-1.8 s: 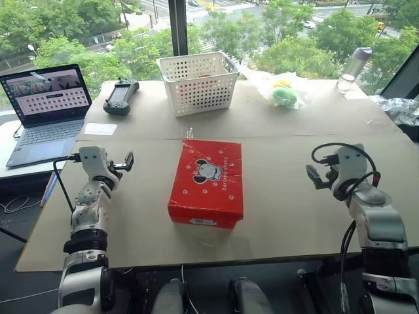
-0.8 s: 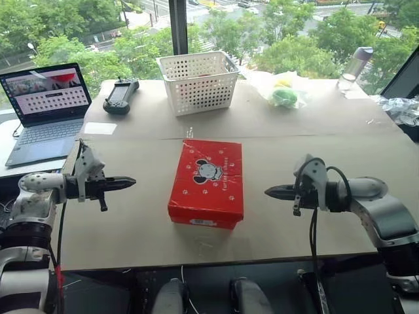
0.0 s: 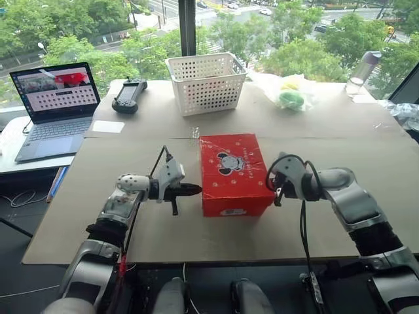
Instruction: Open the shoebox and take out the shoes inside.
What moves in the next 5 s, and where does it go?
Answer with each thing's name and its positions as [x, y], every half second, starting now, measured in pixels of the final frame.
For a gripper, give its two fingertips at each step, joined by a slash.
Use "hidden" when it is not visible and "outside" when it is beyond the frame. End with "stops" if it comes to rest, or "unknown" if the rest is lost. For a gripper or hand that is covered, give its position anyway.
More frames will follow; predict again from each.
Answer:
red shoebox: [234, 175] [257, 166] [251, 165] [247, 165] [246, 163] [236, 155] [226, 160] [224, 166] stops
left gripper: [202, 190]/[200, 188] [228, 179]/[225, 177] [199, 178]/[196, 176] [185, 187]/[182, 184] [185, 195]/[182, 192] [189, 198]/[186, 196] [186, 200]/[183, 198] [162, 158]/[160, 156] [179, 162]/[176, 160] [183, 164]/[181, 161] [184, 162]/[181, 160]
right gripper: [263, 186]/[265, 183] [287, 176]/[289, 173] [282, 179]/[284, 176] [277, 178]/[279, 176] [273, 166]/[275, 164] [226, 126]/[229, 124] [210, 109]/[213, 108] [240, 137]/[245, 133] [251, 156]/[267, 139] [248, 159]/[262, 147] [234, 166]/[247, 150]

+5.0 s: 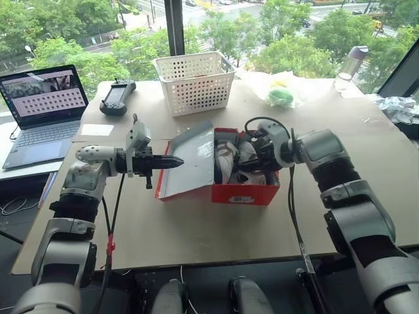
red shoebox: [224, 166] [224, 168] [222, 165] [226, 165] [231, 167] stops
small white sneaker: [252, 165] [253, 165] [255, 149] [261, 148] [280, 118] [301, 115] [318, 146] [328, 163] [333, 161] [338, 165] [336, 164]
small white sneaker: [225, 162] [224, 165] [225, 163] [231, 162] [236, 163] stops
right gripper: [234, 166]/[247, 150] [241, 165]/[249, 157] [243, 145]/[249, 141] [249, 141]/[253, 139] [270, 111]/[275, 108] [297, 110]/[302, 106] [319, 147]/[324, 141] [338, 140]/[347, 134] [302, 114]/[316, 108] [233, 152]/[243, 144] [225, 173]/[238, 161]

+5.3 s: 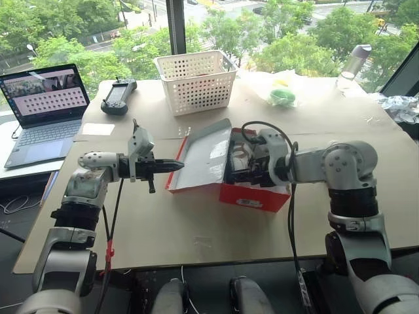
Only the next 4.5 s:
small white sneaker: hidden hidden [336, 164] [336, 164] [327, 158] [326, 158] [327, 158] [334, 162] [339, 166] [338, 164]
small white sneaker: [238, 164] [245, 158] [249, 150] [281, 96] [392, 119] [354, 148] [356, 150] [365, 154] [369, 158] [369, 157]
left gripper: [185, 166]/[182, 164] [184, 165]/[181, 163] [184, 165]/[181, 163] [185, 166]/[183, 164] [186, 166]/[183, 164] [186, 166]/[184, 164] [185, 165]/[183, 163] [183, 161]/[181, 158] [184, 163]/[181, 161] [144, 165]/[140, 165]
right gripper: [227, 177]/[240, 164] [236, 176]/[245, 166] [242, 169]/[247, 164] [274, 118]/[278, 114] [379, 133]/[384, 130] [343, 164]/[350, 160] [342, 166]/[354, 158] [338, 162]/[354, 144] [306, 152]/[325, 146] [321, 172]/[347, 169]

